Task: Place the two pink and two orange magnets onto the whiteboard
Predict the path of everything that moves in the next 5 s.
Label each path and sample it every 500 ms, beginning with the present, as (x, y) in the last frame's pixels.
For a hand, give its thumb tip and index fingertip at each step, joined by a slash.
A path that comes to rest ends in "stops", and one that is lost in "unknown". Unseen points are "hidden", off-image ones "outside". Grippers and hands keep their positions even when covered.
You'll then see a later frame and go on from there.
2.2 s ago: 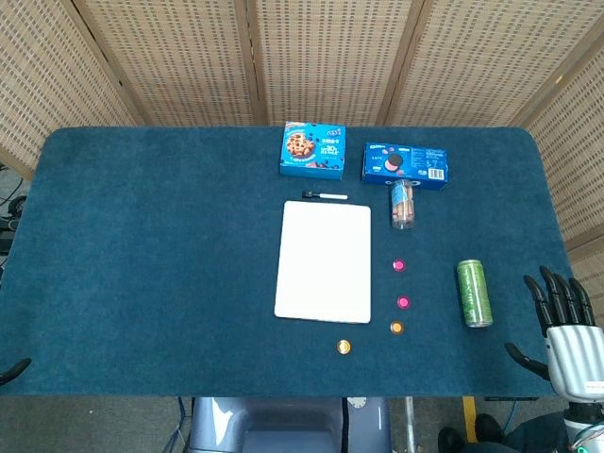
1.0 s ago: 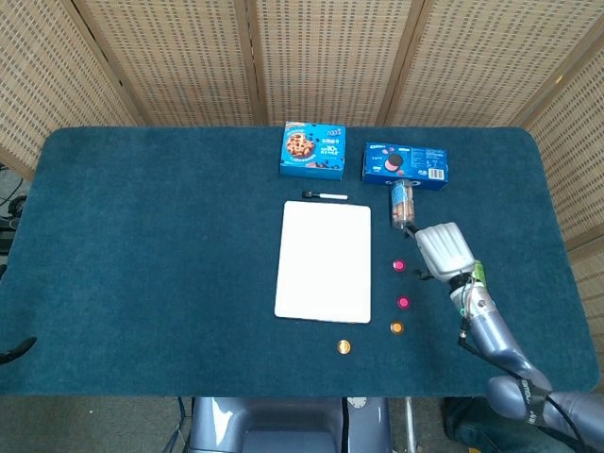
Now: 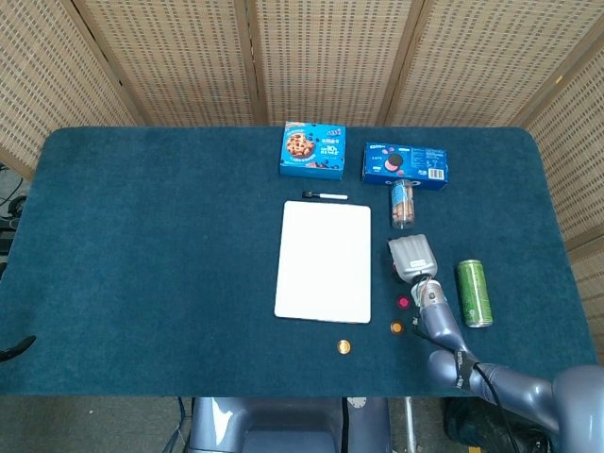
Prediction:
pink round magnet: (399, 265) (399, 265) (400, 266) (387, 265) (343, 260) (306, 259) stops
left robot hand: (35, 337)/(7, 263) (37, 338)/(8, 264) (37, 337)/(8, 264) (37, 337)/(8, 264) (38, 337)/(9, 263) (38, 340)/(11, 265) (42, 344)/(18, 270) (45, 348)/(25, 273) stops
right robot hand: (395, 270)/(392, 255) (401, 272)/(398, 258) (402, 273)/(399, 260) (390, 271)/(388, 258) (347, 267)/(345, 253) (319, 269)/(313, 244) (359, 285)/(349, 248) (404, 306)/(397, 278) (406, 310)/(400, 290) (405, 309)/(400, 294) (405, 309)/(400, 295)

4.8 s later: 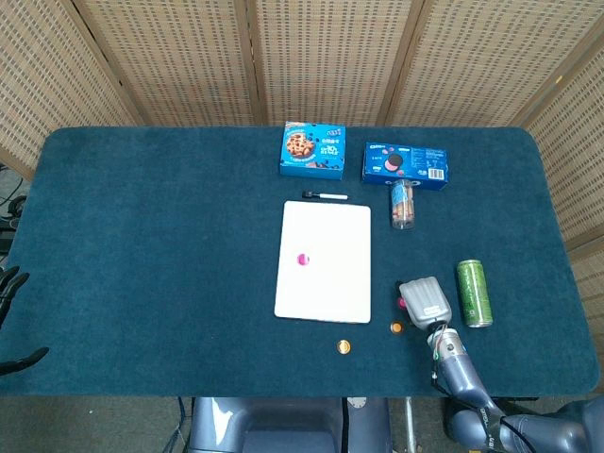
pink round magnet: (403, 302) (401, 302) (397, 301) (367, 277) (345, 255) (344, 262) stops
left robot hand: (48, 348)/(28, 274) (48, 348)/(28, 274) (48, 348)/(28, 274) (45, 345)/(25, 271) (42, 341)/(19, 266) (42, 344)/(20, 269) (45, 350)/(25, 275) stops
right robot hand: (405, 309)/(400, 295) (404, 308)/(399, 295) (401, 308)/(396, 293) (369, 285)/(365, 269) (347, 263)/(344, 247) (360, 280)/(355, 247) (407, 327)/(401, 301) (410, 331)/(405, 306) (404, 334)/(399, 316) (400, 334)/(395, 319) (400, 334)/(396, 321)

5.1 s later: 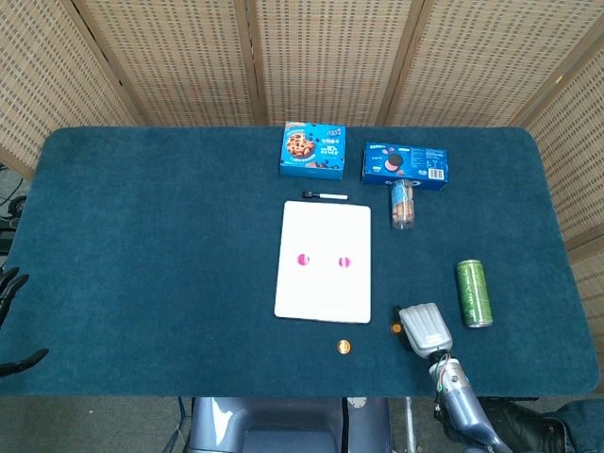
orange round magnet: (396, 327) (389, 324) (358, 304) (300, 285) (295, 290) stops
right robot hand: (400, 334)/(396, 321) (394, 331)/(390, 317) (362, 312)/(357, 296) (304, 293)/(297, 273) (307, 302)/(295, 270) (346, 328)/(334, 301) (358, 353)/(349, 329) (350, 353)/(341, 336) stops

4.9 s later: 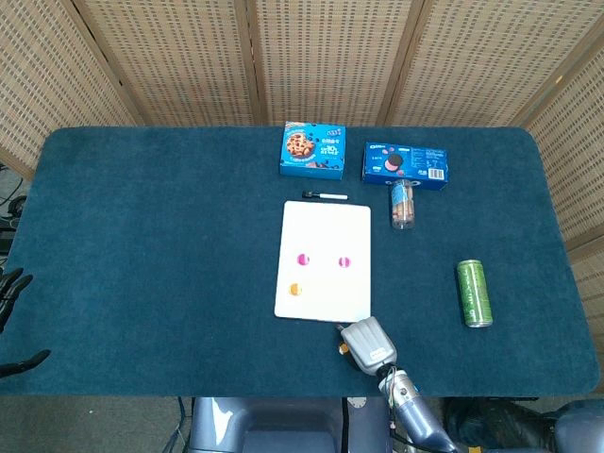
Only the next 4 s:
orange round magnet: (344, 348) (338, 337) (329, 305) (327, 291) (328, 292) (333, 292) stops
left robot hand: (50, 351)/(32, 276) (50, 351)/(32, 276) (49, 349)/(30, 275) (46, 346)/(26, 272) (44, 346)/(25, 272) (44, 346)/(25, 272) (44, 346)/(25, 272) (43, 347)/(22, 271) (42, 349)/(19, 274)
right robot hand: (347, 355)/(343, 341) (342, 343)/(337, 329) (333, 313)/(327, 295) (328, 299)/(325, 282) (331, 299)/(327, 283) (335, 300)/(330, 284) (337, 301)/(330, 280) (350, 285)/(344, 257) (464, 301)/(469, 242)

